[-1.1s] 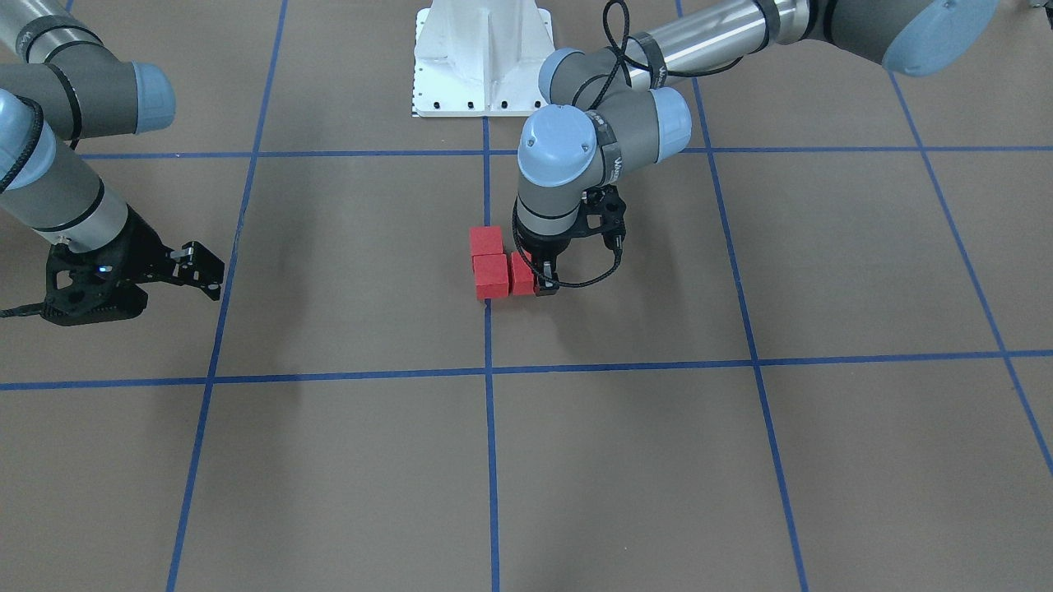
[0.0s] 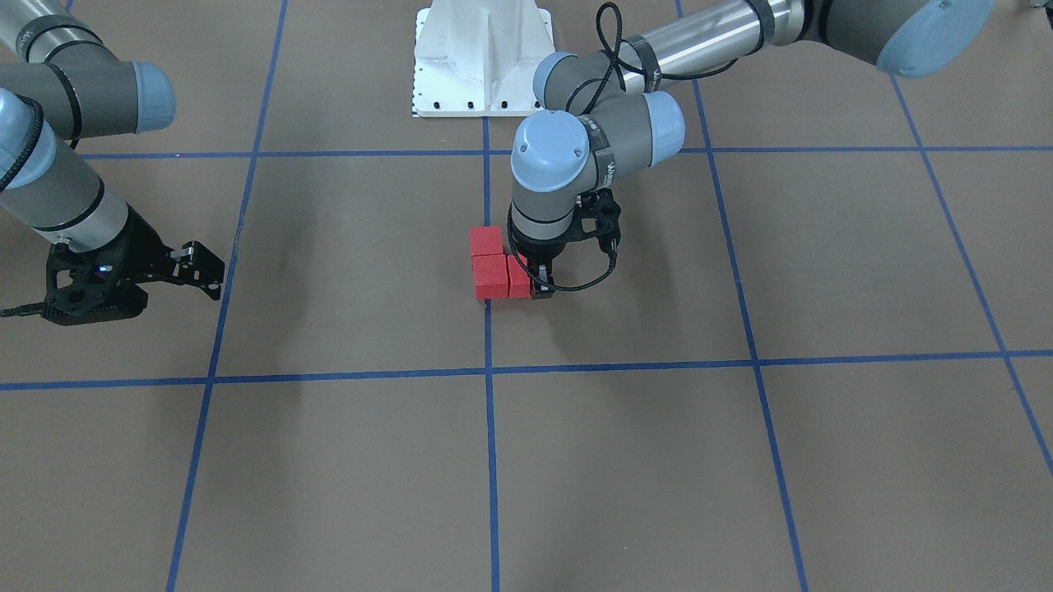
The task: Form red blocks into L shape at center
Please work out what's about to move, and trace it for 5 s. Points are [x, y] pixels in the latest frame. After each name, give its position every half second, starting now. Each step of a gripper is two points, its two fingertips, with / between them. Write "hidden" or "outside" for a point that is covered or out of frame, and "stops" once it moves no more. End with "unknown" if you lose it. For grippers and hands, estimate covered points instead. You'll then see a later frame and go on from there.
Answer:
robot's left gripper: [531, 263]/[535, 292] [532, 263]/[535, 292] [531, 262]/[535, 291] [531, 261]/[534, 290] [529, 253]/[534, 294] [527, 246]/[533, 296] [583, 207]/[579, 257] [746, 177]/[719, 215] [952, 190]/[905, 209] outside/[1046, 210] outside
robot's right gripper: [216, 296]/[149, 303] [216, 296]/[149, 303] [216, 296]/[148, 303] [216, 296]/[148, 303] [216, 296]/[148, 303] [216, 296]/[149, 303] [209, 297]/[141, 304] [102, 305]/[30, 308] outside outside outside

